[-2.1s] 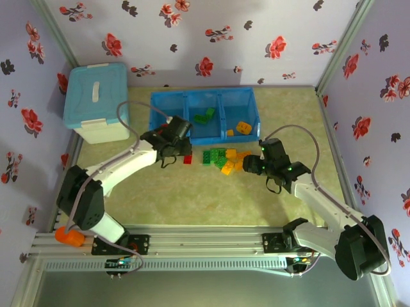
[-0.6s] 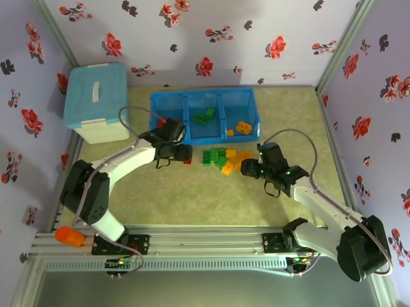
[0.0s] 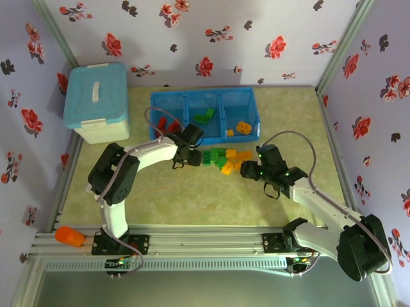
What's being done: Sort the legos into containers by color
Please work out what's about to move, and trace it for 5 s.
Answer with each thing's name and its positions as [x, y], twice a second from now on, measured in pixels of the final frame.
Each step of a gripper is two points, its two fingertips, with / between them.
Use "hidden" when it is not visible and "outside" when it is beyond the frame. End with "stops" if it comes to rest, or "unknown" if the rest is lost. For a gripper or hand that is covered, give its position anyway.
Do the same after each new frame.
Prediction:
red lego brick: [188, 159] hidden hidden hidden hidden [170, 131] stops
robot's left gripper: [184, 158]/[196, 160] [185, 159]/[190, 160] [168, 140]/[174, 140] [164, 127]/[175, 126] [164, 137]/[182, 137] [163, 162]/[180, 163] [159, 168]/[175, 168] [159, 171]/[173, 171] [162, 176]/[176, 177] [165, 179]/[179, 180] [178, 171]/[194, 172]
robot's right gripper: [244, 168]/[257, 169] [244, 168]/[257, 169] [245, 169]/[258, 170] [246, 169]/[259, 170] [245, 170]/[259, 172] [237, 164]/[250, 165] [234, 164]/[243, 165] [238, 164]/[244, 164] [241, 125]/[248, 126] [232, 120]/[247, 120] [238, 139]/[252, 140]

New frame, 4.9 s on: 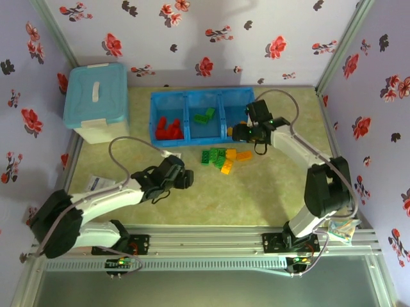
dark green lego brick: [205, 157] hidden hidden hidden hidden hidden [204, 115] stops
robot's left gripper: [174, 173]/[190, 175] [193, 158]/[208, 159] [195, 162]/[209, 164] [198, 160]/[210, 162] [197, 160]/[203, 161] [192, 133]/[198, 133] [187, 118]/[204, 120] [179, 141]/[195, 143] [166, 164]/[181, 165] [162, 168]/[176, 168] [162, 168]/[175, 168]
robot's right gripper: [237, 135]/[251, 137] [244, 150]/[258, 152] [247, 157]/[260, 159] [248, 156]/[261, 158] [249, 157]/[262, 159] [250, 160]/[263, 162] [251, 164]/[263, 166] [245, 168]/[259, 170] [245, 153]/[259, 155] [241, 153]/[254, 155] [240, 153]/[245, 154]

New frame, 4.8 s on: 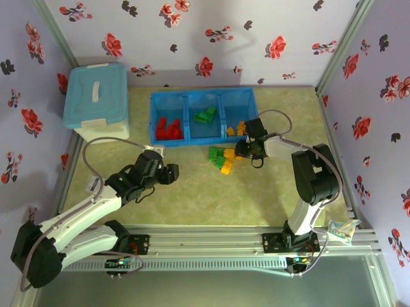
long yellow lego brick: [242, 154] [240, 145] [242, 132] hidden hidden [244, 132] stops
green lego brick: [213, 153] [212, 153] [212, 153] [212, 153] [212, 153] [212, 153] hidden hidden hidden hidden [199, 128]
robot's left gripper: [162, 167]/[176, 168] [161, 167]/[175, 168] [164, 172]/[177, 173] [166, 173]/[179, 174] [174, 175]/[187, 177] [195, 161]/[210, 164] [205, 154]/[218, 157] [203, 155]/[214, 157] [201, 159]/[207, 160] [200, 132]/[206, 133] [188, 128]/[205, 131]
robot's right gripper: [239, 152]/[247, 154] [245, 154]/[249, 154] [247, 124]/[250, 124] [237, 124]/[249, 125] [238, 136]/[251, 138] [243, 155]/[256, 157] [248, 159]/[260, 161] [249, 162]/[261, 164] [250, 164]/[261, 167] [251, 167]/[263, 170] [250, 168]/[262, 170]

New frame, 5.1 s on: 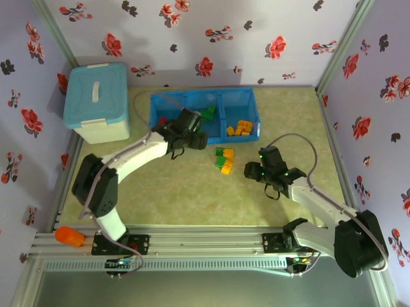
yellow lego brick: [227, 167] [227, 167] [227, 167] [229, 168] hidden hidden hidden [232, 115] stops
robot's left gripper: [185, 136]/[203, 139] [171, 163]/[188, 165] [166, 173]/[182, 174] [167, 172]/[182, 173] [166, 171]/[181, 172] [171, 174]/[185, 176] [174, 178]/[189, 180] [191, 171]/[207, 174] [216, 159]/[232, 163] [218, 160]/[229, 163] [214, 165]/[220, 167]
robot's right gripper: [249, 169]/[261, 172] [228, 166]/[241, 167] [220, 168]/[234, 168] [229, 168]/[236, 168] [237, 161]/[243, 161] [244, 132]/[250, 133] [232, 123]/[250, 125] [243, 141]/[261, 144] [256, 153]/[277, 157] [263, 160]/[284, 166] [263, 161]/[284, 167]

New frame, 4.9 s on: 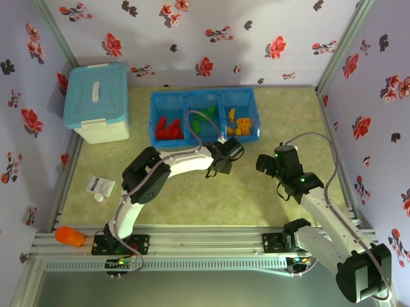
robot's left gripper: [217, 163]/[223, 165] [200, 135]/[206, 135] [188, 114]/[207, 116] [168, 139]/[188, 142] [157, 162]/[176, 164] [155, 167]/[173, 168] [154, 168]/[172, 169] stops
robot's right gripper: [263, 160]/[284, 166] [263, 163]/[283, 170] [260, 165]/[279, 171] [240, 160]/[259, 161] [227, 154]/[243, 150] [222, 153]/[236, 149] [225, 159]/[233, 157] [226, 156]/[239, 152] [223, 154]/[234, 149] [226, 158]/[231, 156] [239, 131]/[245, 130]

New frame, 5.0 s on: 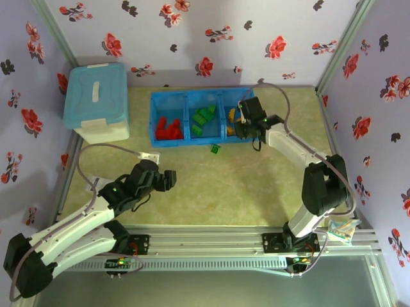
small green lego brick: [215, 149] [215, 149] hidden hidden hidden hidden hidden hidden [212, 120] stops
robot's left gripper: [156, 171]/[173, 172] [163, 176]/[180, 179] [192, 158]/[210, 163] [208, 149]/[223, 154] [209, 146]/[222, 151] [214, 149]/[219, 151] [208, 129]/[214, 131] [196, 112]/[214, 116] [172, 118]/[193, 122] [124, 134]/[149, 135] [101, 159]/[128, 155]
robot's right gripper: [240, 130]/[245, 129] [233, 120]/[251, 119] [242, 140]/[260, 140] [248, 153]/[263, 153] [249, 155]/[263, 156] [251, 156]/[263, 157] [254, 156]/[266, 157] [256, 160]/[269, 162] [256, 161]/[274, 163] [270, 142]/[296, 145] [292, 153]/[318, 161]

